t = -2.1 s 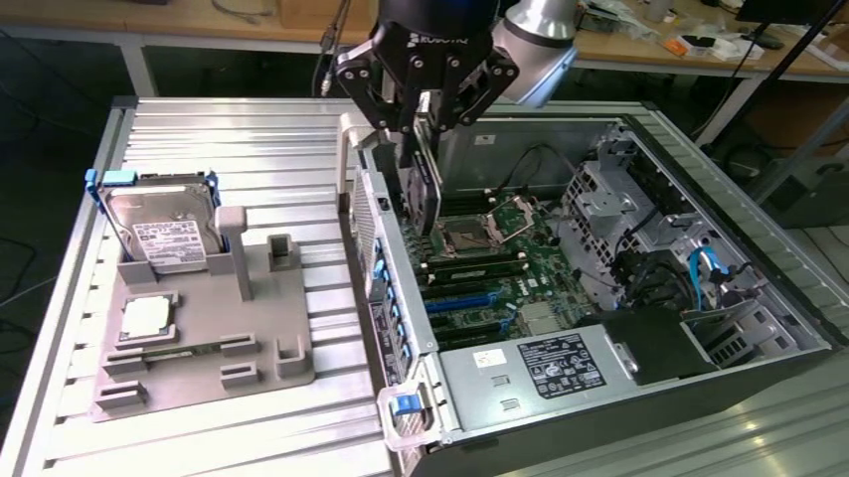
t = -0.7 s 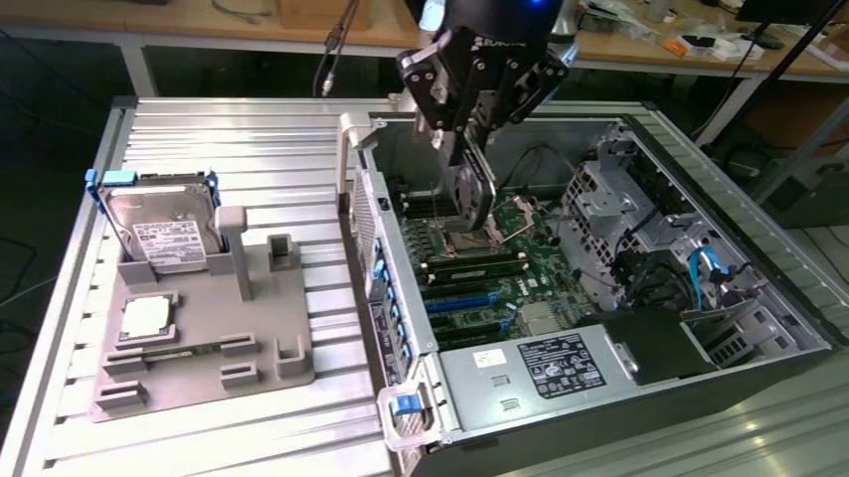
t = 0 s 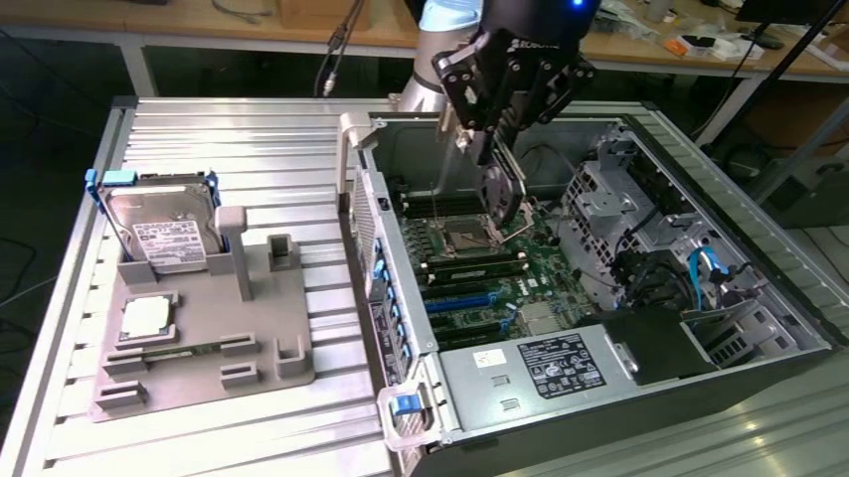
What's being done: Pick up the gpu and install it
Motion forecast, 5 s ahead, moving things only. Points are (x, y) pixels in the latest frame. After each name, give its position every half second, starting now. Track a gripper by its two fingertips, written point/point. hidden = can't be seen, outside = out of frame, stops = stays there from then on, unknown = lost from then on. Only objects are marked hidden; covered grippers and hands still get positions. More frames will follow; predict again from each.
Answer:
graphics card with black fan: (496, 166) (516, 164) (536, 162) (550, 161) (556, 160) (556, 160) (555, 160) (554, 159) (551, 158) (547, 156) (544, 155)
gripper: (500, 156)/(483, 157) (520, 155)/(503, 156) (538, 154)/(522, 156) (559, 153)/(544, 155) stops

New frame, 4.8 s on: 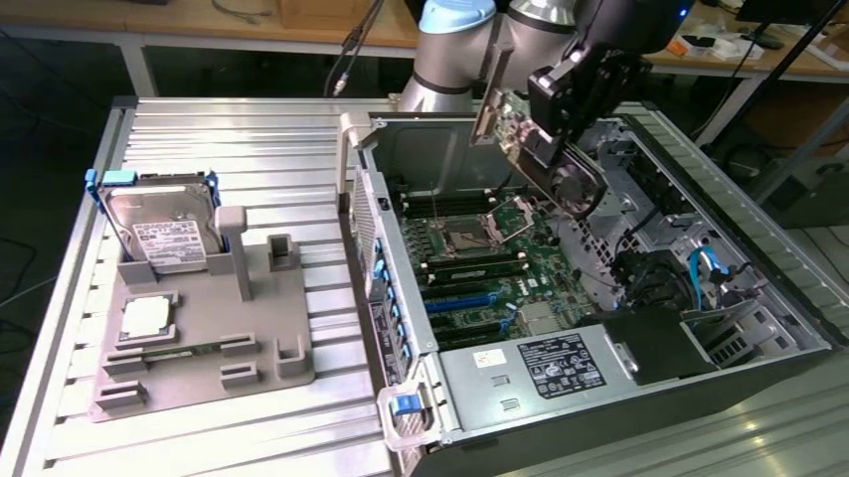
graphics card with black fan: (545, 155) (542, 154) (539, 154) (535, 154) (532, 155) (529, 155) (526, 157) (524, 159) (521, 160) (519, 163) (516, 166)
gripper: (559, 152)/(547, 157) (557, 152)/(546, 159) (555, 153)/(545, 160) (553, 153)/(545, 161) (551, 154)/(545, 162) (549, 154)/(544, 164) (547, 155)/(544, 165) (545, 156)/(544, 167) stops

